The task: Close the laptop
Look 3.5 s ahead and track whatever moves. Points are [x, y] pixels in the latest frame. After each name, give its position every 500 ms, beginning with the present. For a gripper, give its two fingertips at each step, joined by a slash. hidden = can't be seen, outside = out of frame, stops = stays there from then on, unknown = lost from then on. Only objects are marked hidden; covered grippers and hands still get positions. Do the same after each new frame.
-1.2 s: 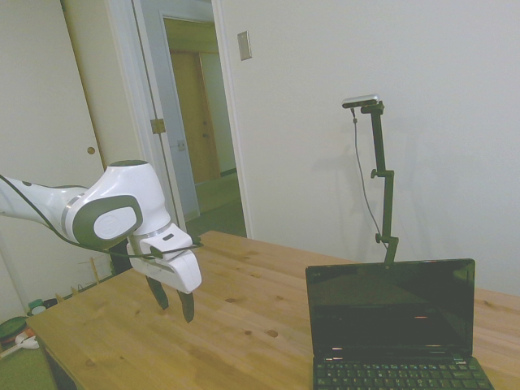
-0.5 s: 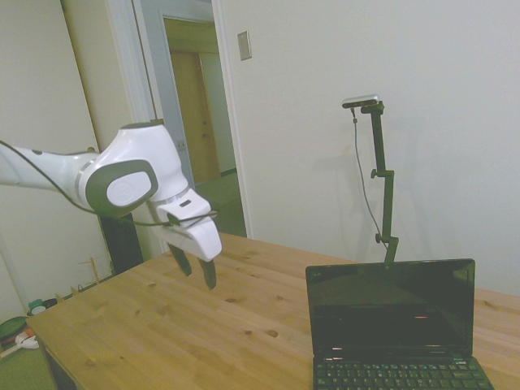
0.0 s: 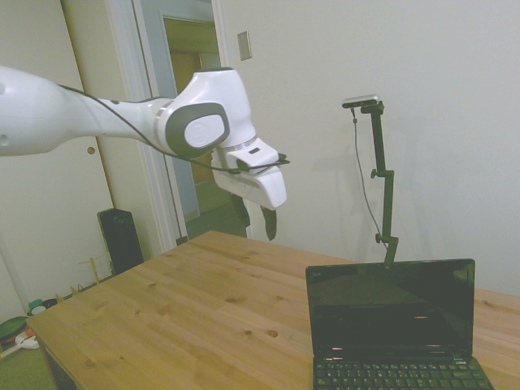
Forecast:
black laptop: [394, 331] [394, 331] [394, 331] [394, 331] [394, 331] [397, 338] [404, 363] [408, 376]
gripper: [273, 235]/[251, 223] [325, 232]/[301, 218] [342, 250]/[318, 234] [345, 250]/[325, 237] [347, 259]/[339, 253] [349, 277]/[348, 276] [340, 338]/[340, 338] outside

